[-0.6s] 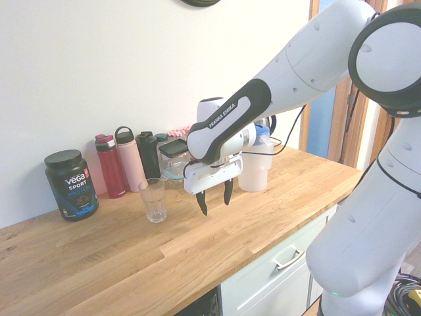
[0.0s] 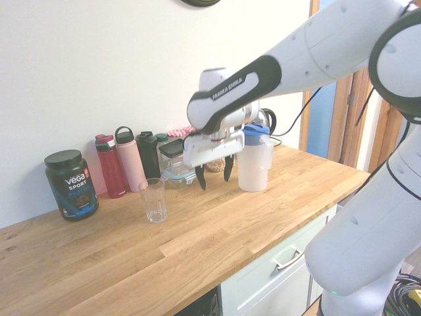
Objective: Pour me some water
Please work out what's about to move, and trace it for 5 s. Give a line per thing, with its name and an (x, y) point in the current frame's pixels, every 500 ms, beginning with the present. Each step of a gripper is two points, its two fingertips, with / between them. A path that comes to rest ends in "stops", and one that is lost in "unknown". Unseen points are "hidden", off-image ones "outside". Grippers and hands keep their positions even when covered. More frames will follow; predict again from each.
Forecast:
translucent pitcher with blue lid: (253, 159) (253, 159) (253, 159) (253, 159) (253, 159) (252, 157) (247, 157) (235, 146) (206, 149) (185, 164) (191, 169)
white gripper with black fingers: (204, 190)/(226, 181) (233, 160)/(255, 154) (254, 142)/(276, 137) (255, 154)/(275, 148) (256, 156)/(274, 148) (258, 155)/(269, 149) (257, 154)/(264, 150) (248, 141)/(253, 137) (222, 141)/(226, 137) (203, 151)/(205, 147) (204, 153)/(204, 148)

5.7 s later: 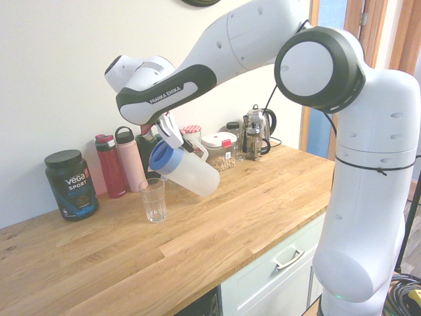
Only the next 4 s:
translucent pitcher with blue lid: (184, 167) (188, 171) (188, 173) (188, 157) (204, 149) (224, 144) (234, 148) (239, 156) (241, 159)
white gripper with black fingers: (192, 152)/(193, 148) (194, 155)/(195, 151) (194, 156)/(195, 153) (198, 142)/(200, 138) (215, 138)/(218, 134) (235, 138)/(240, 134) (245, 144)/(251, 140) (249, 151)/(255, 147) (249, 155)/(258, 149)

